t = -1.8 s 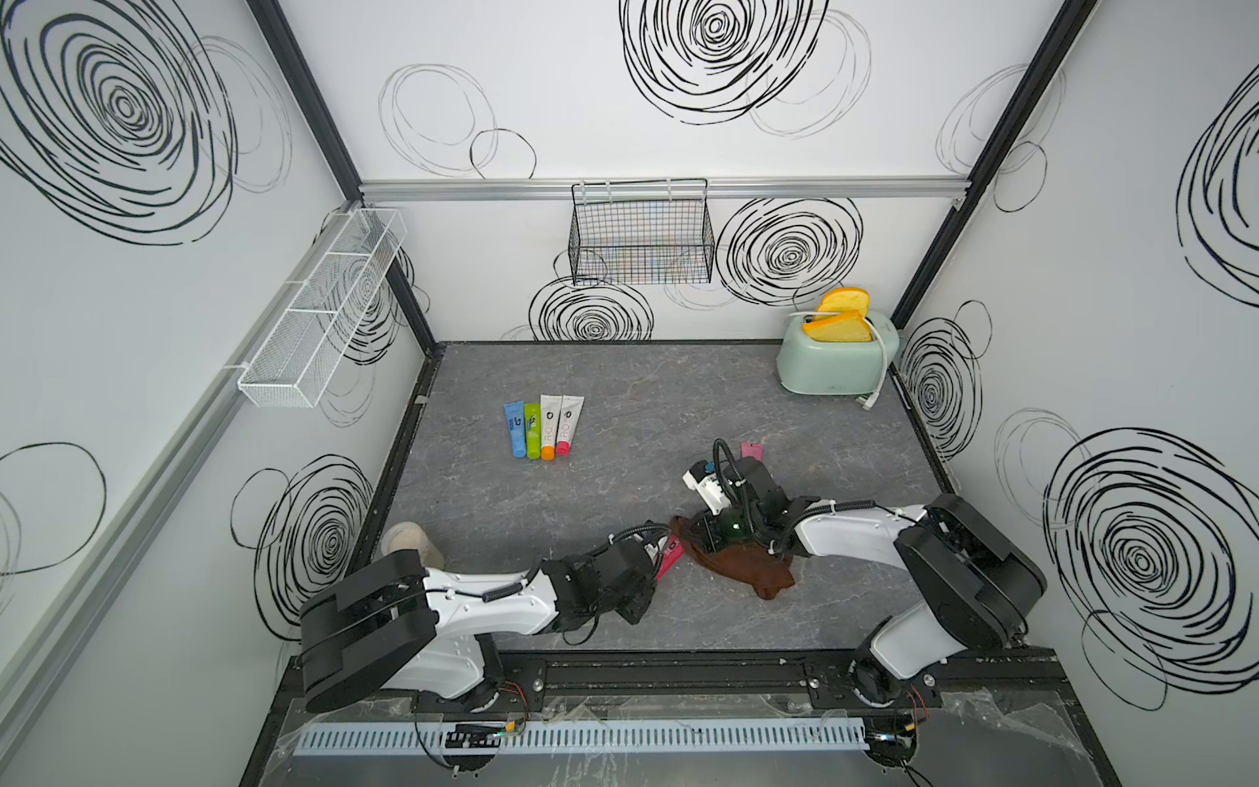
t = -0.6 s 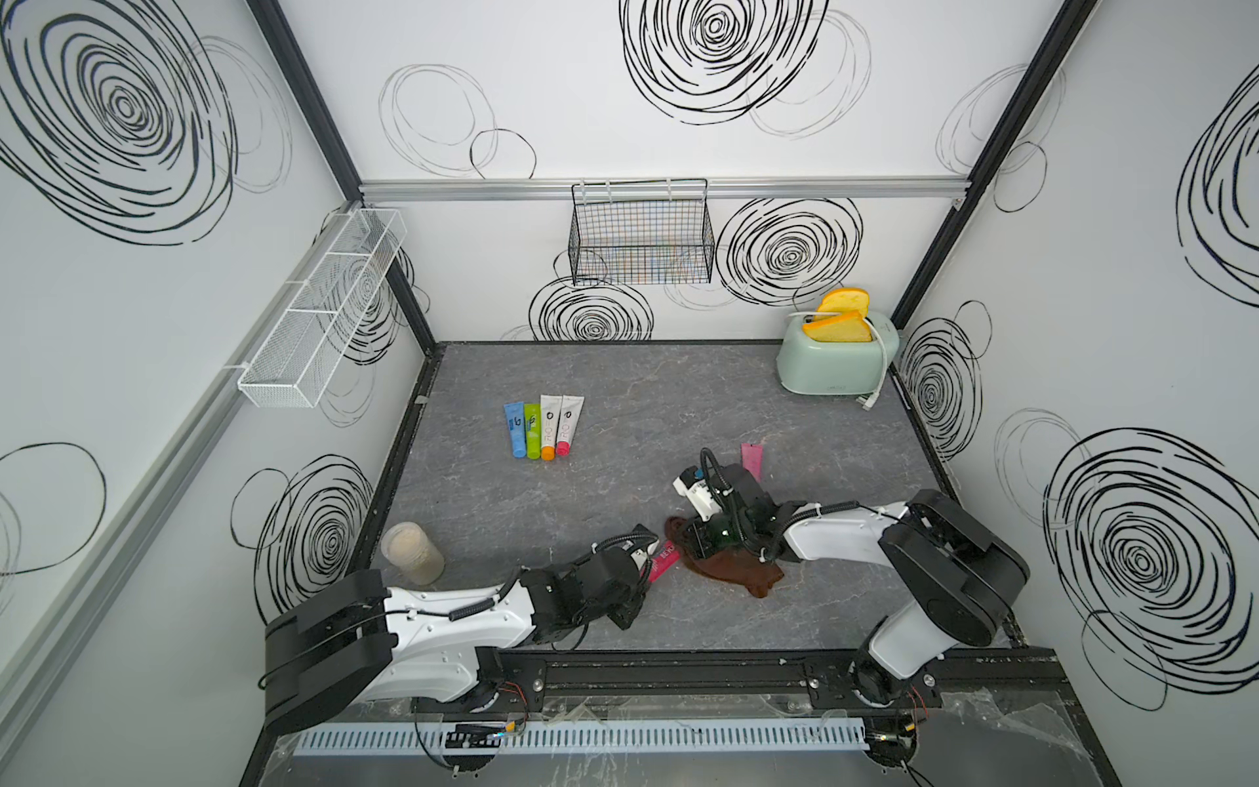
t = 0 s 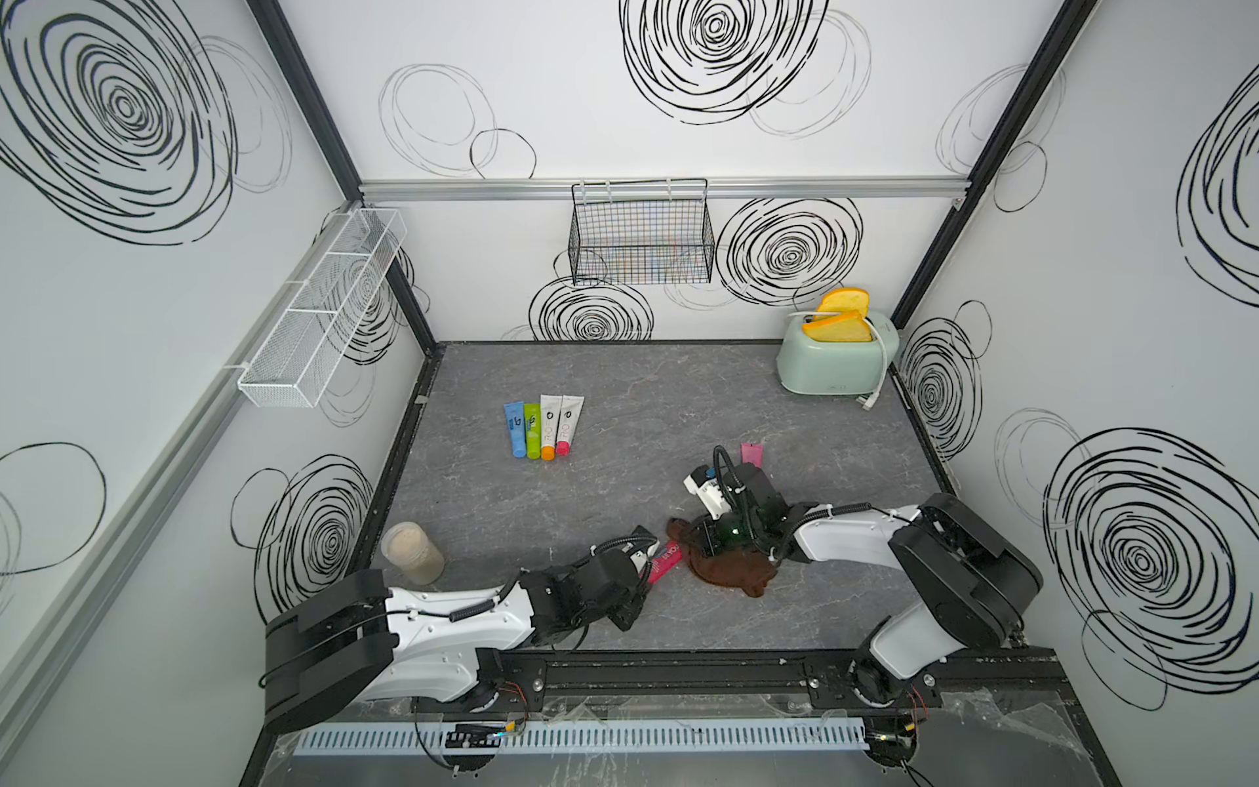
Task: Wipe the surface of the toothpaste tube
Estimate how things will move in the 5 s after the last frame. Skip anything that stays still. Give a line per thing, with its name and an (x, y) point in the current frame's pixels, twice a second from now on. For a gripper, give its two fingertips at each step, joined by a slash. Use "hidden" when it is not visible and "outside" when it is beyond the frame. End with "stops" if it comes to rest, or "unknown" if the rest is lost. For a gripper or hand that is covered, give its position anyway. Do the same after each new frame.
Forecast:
robot's left gripper: (637, 576)/(649, 586) (634, 581)/(646, 591) (636, 574)/(647, 583) (636, 574)/(648, 584) (639, 576)/(650, 586) (637, 580)/(648, 590) (640, 579)/(651, 589) (638, 581)/(649, 592) (638, 580)/(665, 604) (645, 548)/(658, 552) (654, 561)/(669, 568)
robot's right gripper: (682, 538)/(683, 537) (660, 571)/(662, 570) (692, 548)/(693, 547) (665, 573)/(666, 572) (681, 535)/(683, 534) (662, 563)/(664, 563) (687, 540)/(688, 540) (667, 560)/(668, 559) (709, 533)/(711, 533) stops

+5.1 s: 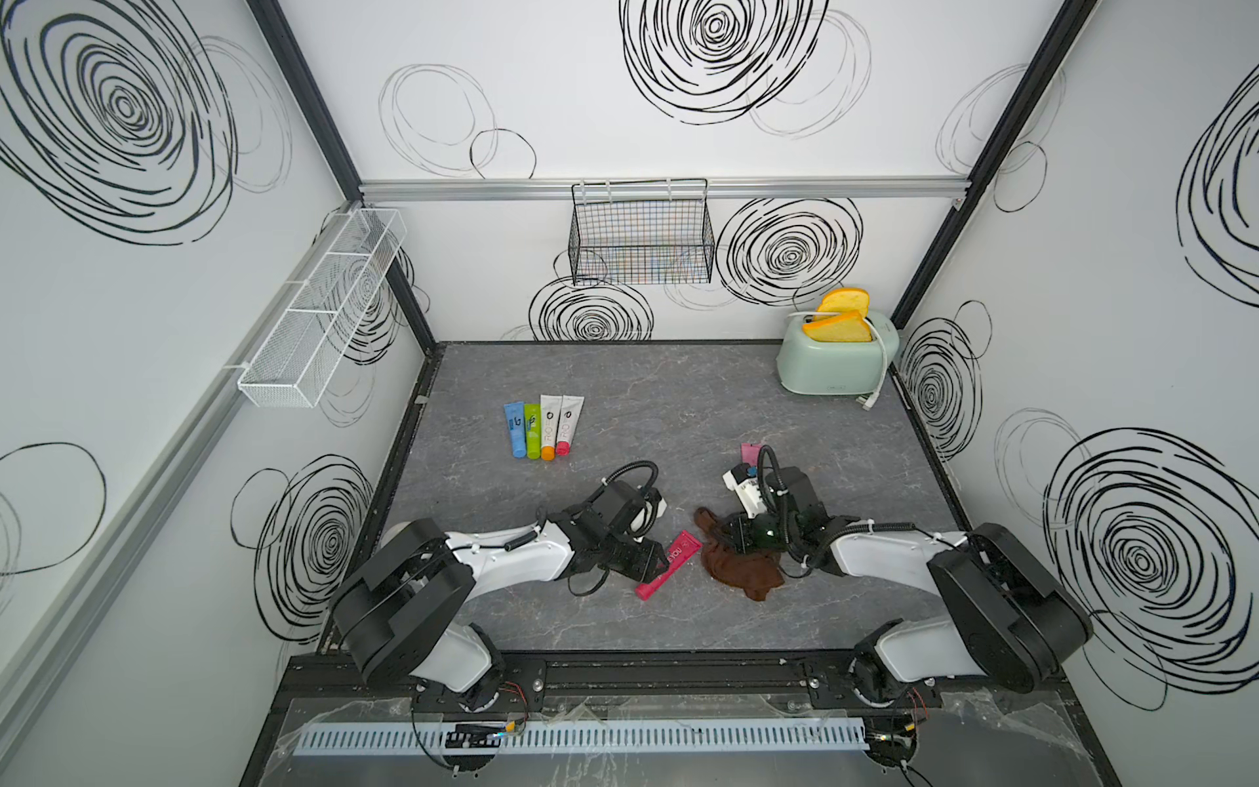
red toothpaste tube: (667, 565) (671, 567) hidden (641, 510) (645, 517) (645, 523) (645, 523) (653, 529) (655, 539) (656, 549) (657, 561)
robot's left gripper: (653, 562)/(668, 568) (659, 569)/(667, 573) (639, 548)/(641, 549) (628, 520)/(629, 521) (637, 532)/(650, 543) (599, 514)/(638, 532) (606, 544)/(633, 558) (626, 555)/(638, 563) (635, 575)/(646, 585) stops
robot's right gripper: (711, 531)/(713, 531) (711, 530)/(713, 530) (712, 530)/(713, 530) (712, 531)/(713, 531) (712, 535)/(713, 535) (711, 537)/(712, 536) (710, 537)/(712, 536) (712, 530)/(714, 530) (686, 524)/(687, 524) (672, 548)/(673, 547) (669, 552)/(670, 552)

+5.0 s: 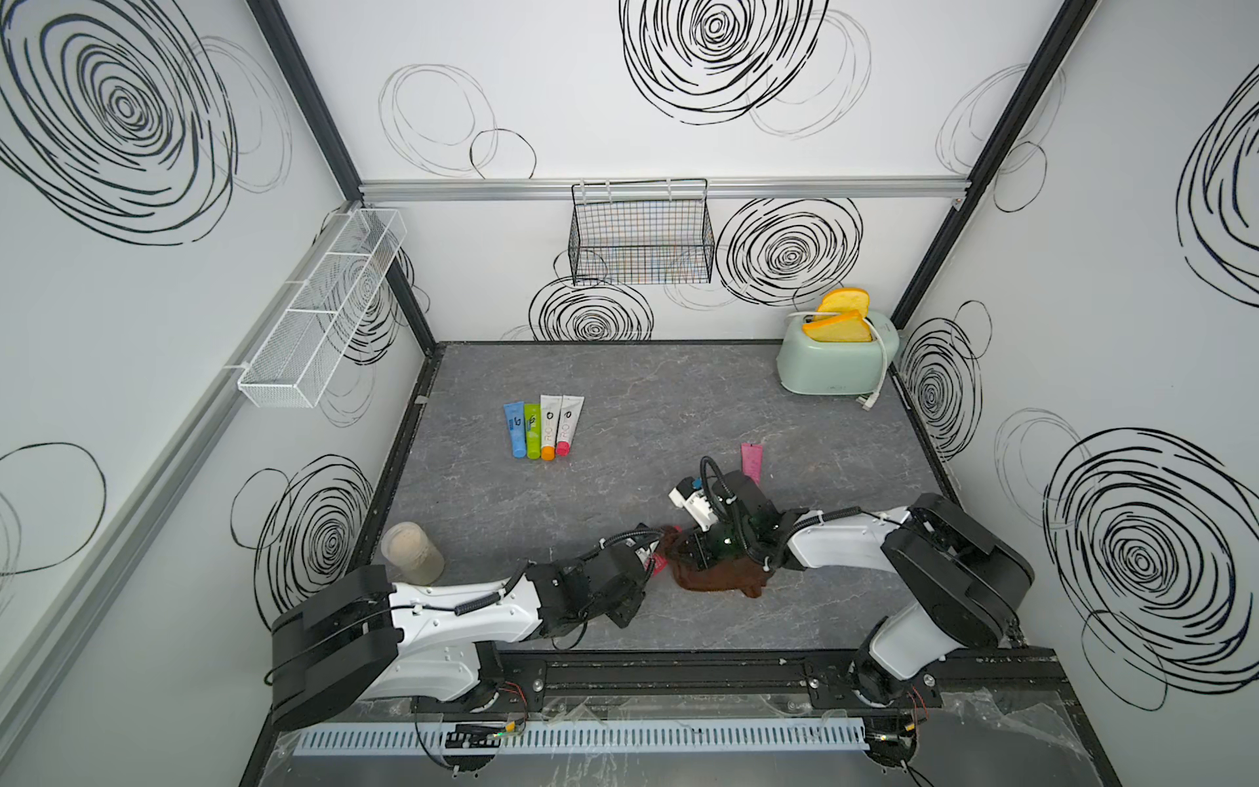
red toothpaste tube: (657, 561) (656, 556) (661, 544) (661, 539) (663, 550) (661, 558) (659, 558) (658, 558) (651, 532) (664, 488) (707, 484)
robot's left gripper: (632, 576)/(643, 586) (628, 576)/(639, 586) (633, 567)/(645, 577) (634, 568)/(645, 577) (637, 573)/(648, 582) (634, 576)/(645, 586) (634, 573)/(645, 582) (637, 567)/(648, 577) (629, 559)/(641, 568) (645, 494)/(658, 498) (697, 506)/(710, 510)
robot's right gripper: (669, 552)/(670, 552) (658, 566)/(660, 565) (678, 549)/(680, 548) (684, 535)/(685, 535) (685, 520)/(686, 519) (668, 537)/(670, 536) (660, 548)/(662, 547) (678, 538)/(680, 537) (686, 555)/(688, 555) (713, 575)/(714, 574) (714, 573)/(716, 572)

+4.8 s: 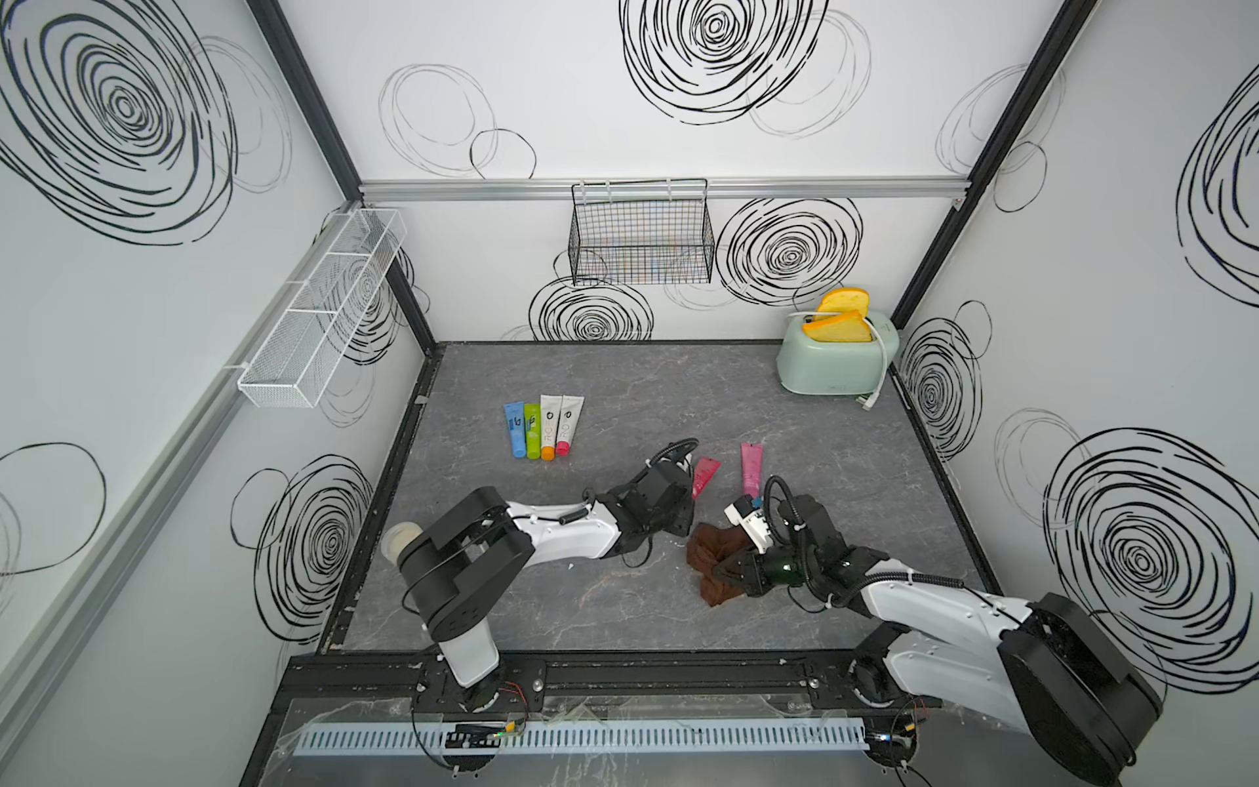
red toothpaste tube: (698, 486) (721, 482) (734, 481) (737, 482) (736, 482) hidden hidden hidden (736, 482) stops
white tube with pink cap: (569, 425) (569, 425) (569, 425) (569, 425) (569, 425) (569, 425) hidden hidden hidden hidden (649, 510)
robot's left gripper: (679, 499)/(692, 504) (710, 499)/(722, 503) (714, 501)/(727, 504) (725, 504)/(752, 512) (730, 503)/(757, 510) (633, 430)/(666, 432) (552, 461)/(582, 460) (559, 433)/(583, 432) (556, 440)/(576, 440) (565, 439)/(576, 439) (600, 480)/(611, 483)
robot's right gripper: (713, 572)/(714, 571) (720, 579)/(721, 578) (722, 584)/(723, 583) (722, 582)/(723, 582) (722, 582)/(723, 581) (695, 530)/(696, 529) (699, 545)/(700, 544) (704, 556)/(705, 555) (703, 558)/(704, 558) (703, 558)/(703, 557) (708, 542)/(709, 541)

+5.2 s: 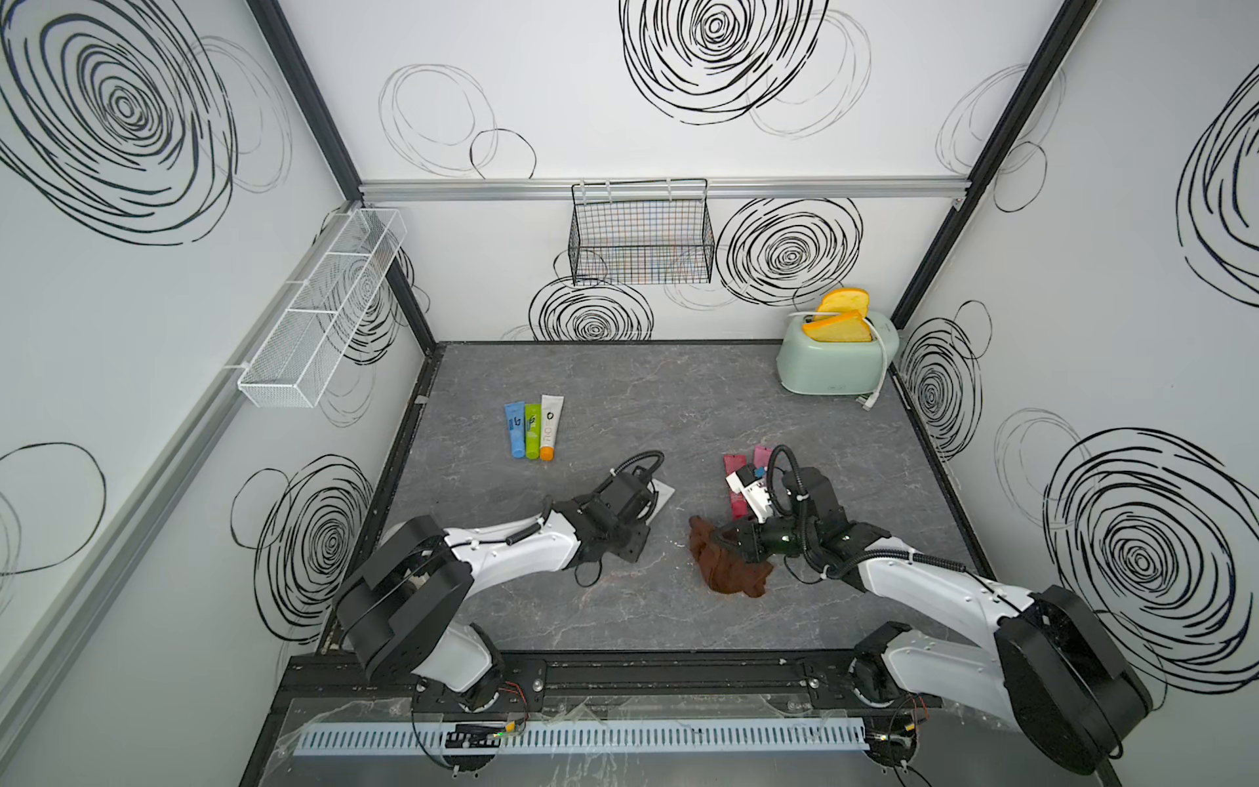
white tube with pink cap: (649, 510) (652, 523) (655, 537) (657, 546) stops
robot's left gripper: (626, 526)/(637, 532) (616, 563)/(643, 579) (633, 565)/(643, 571) (635, 566)/(645, 573) (637, 566)/(646, 574) (636, 568)/(646, 575) (636, 567)/(646, 575) (635, 568)/(645, 576) (635, 566)/(645, 574) (634, 567)/(644, 574) (635, 551)/(671, 577)
robot's right gripper: (711, 537)/(712, 536) (706, 523)/(707, 523) (686, 529)/(688, 529) (674, 540)/(675, 539) (670, 537)/(671, 536) (655, 548)/(656, 547) (689, 528)/(691, 528) (654, 564)/(655, 563) (677, 536)/(679, 535) (659, 555)/(661, 554) (694, 535)/(695, 535)

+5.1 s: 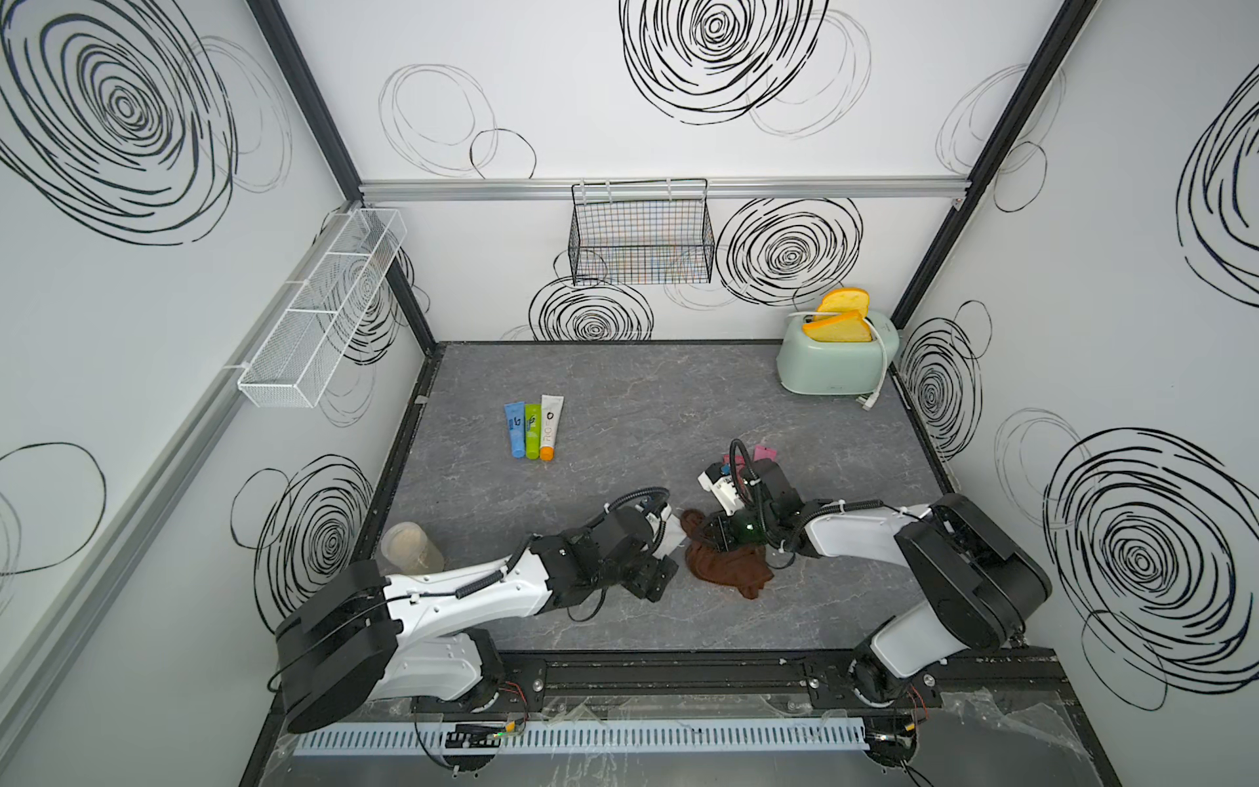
white tube with pink cap: (657, 549) (657, 549) (657, 549) hidden hidden (645, 507) (666, 529) stops
robot's left gripper: (639, 545)/(675, 568) (631, 544)/(659, 552) (630, 555)/(654, 561) (643, 558)/(652, 560) (632, 538)/(635, 539) (633, 527)/(635, 528) (649, 536)/(667, 557) (620, 529)/(659, 554) (631, 567)/(657, 586) (639, 569)/(644, 573) (620, 517)/(652, 536)
robot's right gripper: (693, 536)/(694, 535) (694, 532)/(695, 532) (693, 537)/(694, 537) (692, 538)/(694, 537) (697, 532)/(699, 532) (715, 522)/(716, 522) (717, 519)/(718, 519) (720, 518)/(721, 518) (722, 516)/(723, 516) (706, 509)/(708, 509) (699, 502)/(701, 502)

